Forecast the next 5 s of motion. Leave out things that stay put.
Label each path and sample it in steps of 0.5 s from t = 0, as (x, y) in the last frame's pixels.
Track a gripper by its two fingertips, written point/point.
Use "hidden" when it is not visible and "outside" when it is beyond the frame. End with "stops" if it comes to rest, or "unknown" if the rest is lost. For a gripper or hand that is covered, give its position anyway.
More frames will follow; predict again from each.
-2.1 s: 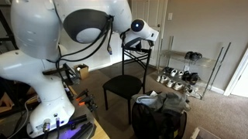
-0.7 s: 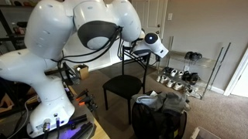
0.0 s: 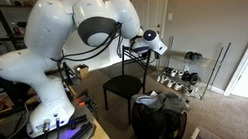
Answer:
gripper: (158, 56)/(157, 47) (160, 59)/(159, 49) (167, 69)/(167, 59) (164, 76)/(168, 68) (164, 76)/(171, 70) (166, 81)/(175, 76) (167, 80)/(175, 76) (165, 82)/(174, 78) (160, 88)/(170, 88) (162, 91)/(173, 93) (171, 92)/(182, 93)

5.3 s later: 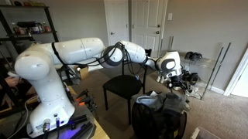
gripper: (173, 93)/(185, 94) (173, 93)/(184, 94) (170, 97)/(182, 99) (173, 103)/(185, 106) (167, 102)/(178, 106) (168, 104)/(176, 107) (173, 107)/(179, 109) (180, 109)/(192, 112) (168, 105)/(179, 109) (165, 106)/(176, 110) (168, 109)/(179, 114)

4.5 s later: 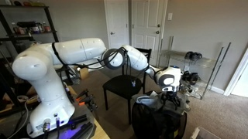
gripper: (165, 105)/(176, 110) (168, 109)/(179, 114) (165, 110)/(176, 115) (166, 110)/(178, 115) (172, 106)/(183, 110) (171, 106)/(182, 110) (169, 105)/(181, 108) (163, 105)/(173, 109) (162, 108)/(172, 113) (165, 113)/(176, 118) (161, 110)/(172, 115)

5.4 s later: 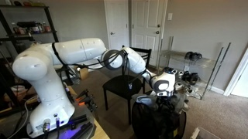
grey garment: (172, 104) (171, 103) (172, 103) (174, 103) (176, 104) (176, 104) (177, 104) (175, 102) (170, 102) (167, 102) (166, 102)
gripper: (160, 109)/(170, 113) (161, 110)/(169, 113) (167, 112)/(170, 114) (171, 112)/(172, 113) (174, 111)/(175, 112) (175, 111)/(176, 111) (177, 111)/(178, 112) (176, 108)/(177, 109) (166, 102)/(167, 102) (152, 100)/(153, 100) (144, 98)/(145, 98)

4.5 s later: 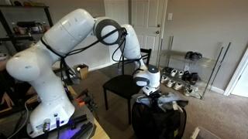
gripper: (153, 100)/(154, 100) (144, 98)/(145, 98) (146, 101)/(147, 101) (145, 100)/(147, 100) (145, 100)/(147, 101) (148, 97)/(155, 96) (148, 92)/(158, 90) (150, 92)/(158, 91) (153, 97)/(163, 96) (154, 104)/(164, 104) (151, 108)/(160, 109)

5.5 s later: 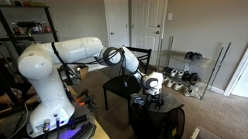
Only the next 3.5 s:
gripper: (149, 109)/(159, 109) (154, 107)/(164, 107) (158, 103)/(168, 102) (155, 99)/(165, 98) (150, 95)/(160, 93) (148, 91)/(158, 89) stops

